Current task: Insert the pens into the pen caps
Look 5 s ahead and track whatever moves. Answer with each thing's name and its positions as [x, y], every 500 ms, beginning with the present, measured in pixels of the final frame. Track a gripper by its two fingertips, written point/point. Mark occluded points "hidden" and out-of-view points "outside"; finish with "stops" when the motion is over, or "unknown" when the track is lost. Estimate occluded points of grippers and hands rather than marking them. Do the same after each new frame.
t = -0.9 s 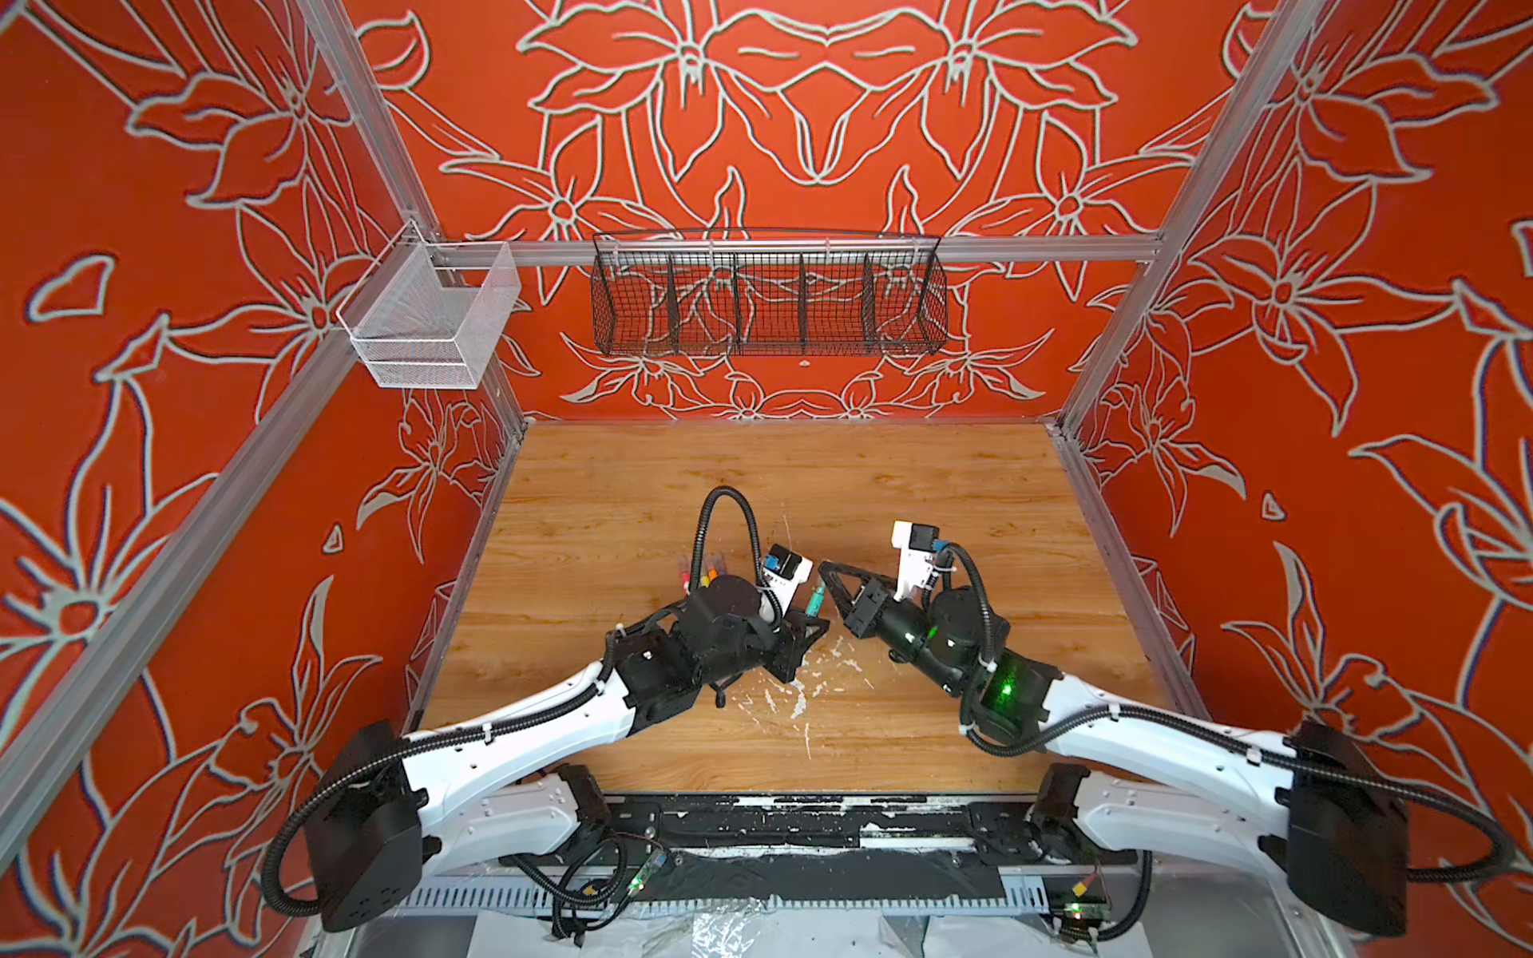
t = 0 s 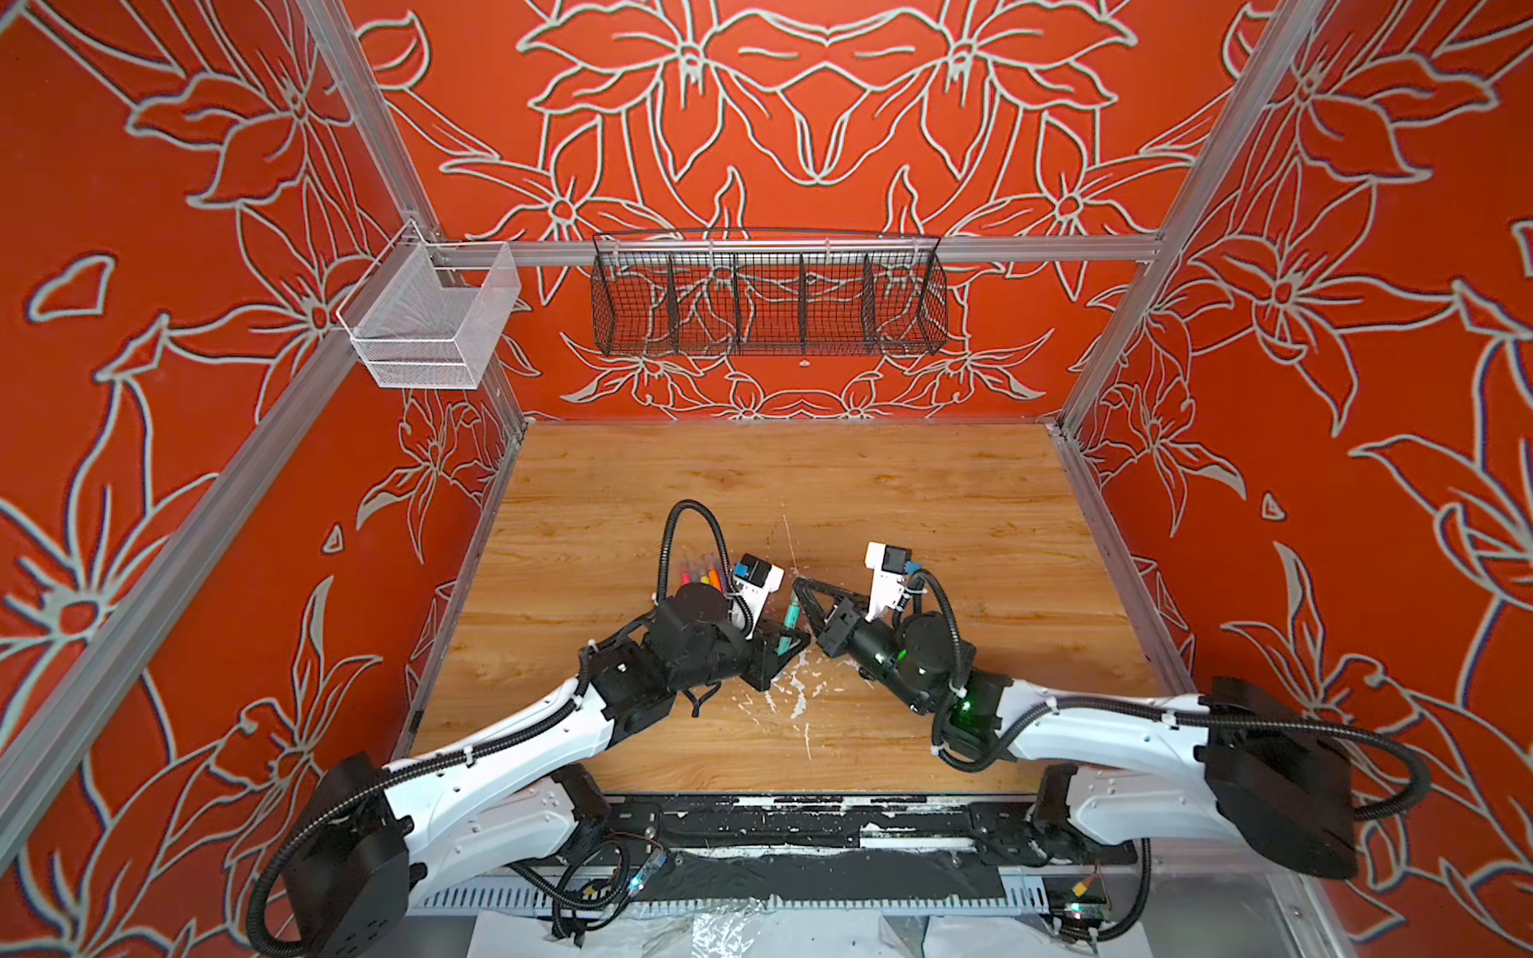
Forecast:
green pen: [790, 620] [790, 623] [790, 613] [790, 613] [790, 613] [791, 614] [792, 611] [783, 600] [766, 604] [714, 574] hidden
clear pen cap: [800, 584] [802, 582] [800, 575] [800, 575] [801, 574] [803, 574] [804, 573] [797, 566] [786, 569] [722, 542] hidden
robot's left gripper: [802, 635]/[808, 639] [806, 627]/[811, 631] [807, 619]/[812, 623] [807, 619]/[812, 623] [808, 618]/[814, 622] [808, 617]/[813, 621] [804, 615]/[809, 618] [797, 592]/[803, 596] [781, 588]/[786, 592] [718, 527]/[724, 528] [699, 590]/[705, 586]
robot's right gripper: [792, 587]/[797, 587] [784, 606]/[795, 604] [811, 610]/[830, 604] [797, 560]/[816, 559] [794, 553]/[815, 554] [781, 553]/[789, 553] [781, 558]/[788, 559] [780, 545]/[786, 546] [766, 548]/[772, 549] [763, 591]/[791, 586] [963, 529]/[1029, 535]

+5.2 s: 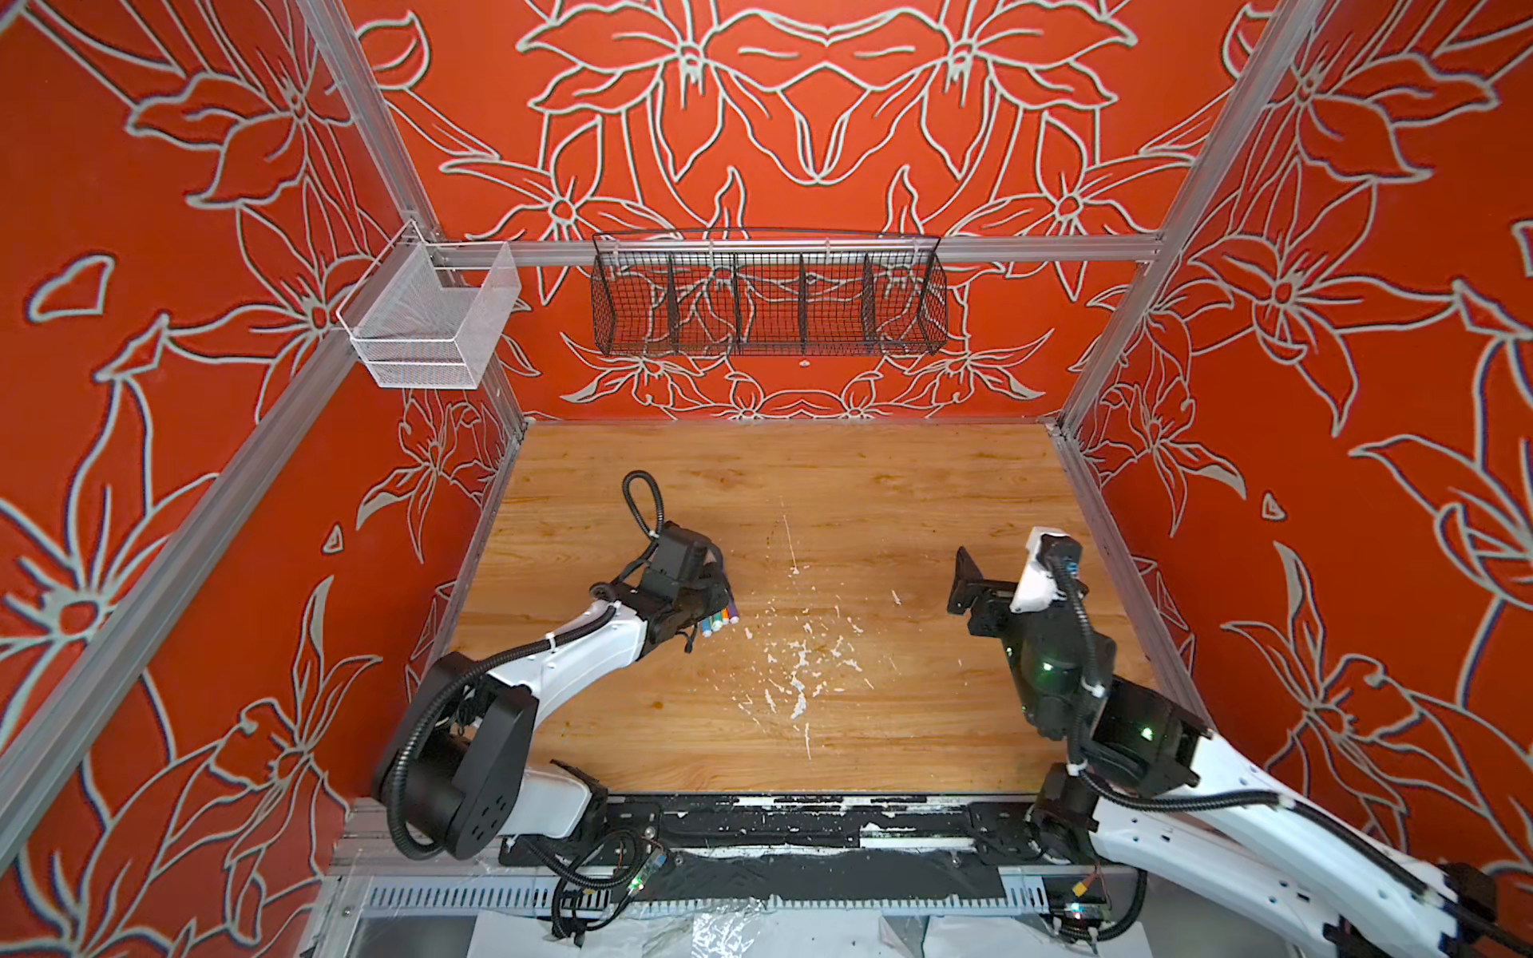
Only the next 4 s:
robot's left gripper: [718, 590]/[724, 587] [747, 599]/[754, 598] [748, 592]/[755, 591] [743, 589]/[754, 588] [730, 562]/[756, 563] [576, 569]/[632, 551] [548, 597]/[607, 576] [571, 574]/[628, 564] [579, 575]/[636, 566]
robot's right gripper: [958, 549]/[1032, 556] [935, 551]/[1005, 554] [962, 547]/[1031, 560] [988, 553]/[1057, 569] [998, 551]/[1059, 561] [981, 552]/[1043, 557] stops

